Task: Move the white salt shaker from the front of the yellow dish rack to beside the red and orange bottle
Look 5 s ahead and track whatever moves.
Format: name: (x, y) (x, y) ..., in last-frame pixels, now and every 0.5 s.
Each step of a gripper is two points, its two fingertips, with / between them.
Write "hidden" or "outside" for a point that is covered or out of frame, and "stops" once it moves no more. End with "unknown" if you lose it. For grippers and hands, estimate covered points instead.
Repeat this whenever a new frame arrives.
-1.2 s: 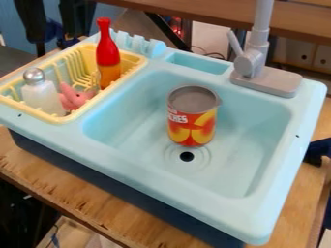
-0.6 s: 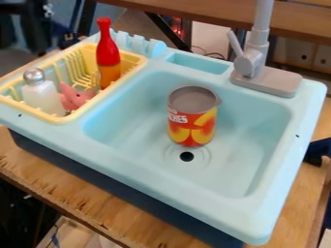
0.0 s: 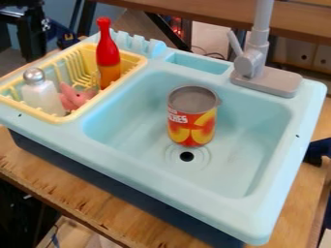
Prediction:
white salt shaker: (42, 96) (42, 96) (44, 97) (46, 93) (50, 56) (55, 42) (66, 46) (78, 45) (81, 52) (83, 59) (82, 61)
black robot gripper: (0, 53)/(35, 61) (6, 63)/(43, 71) (18, 76)/(48, 81) (27, 78)/(51, 82) (30, 40)/(53, 42) (36, 24)/(58, 26) (50, 27)/(71, 29) (63, 27)/(84, 28) (69, 34)/(90, 36) (71, 41)/(92, 43) (63, 37)/(101, 40)

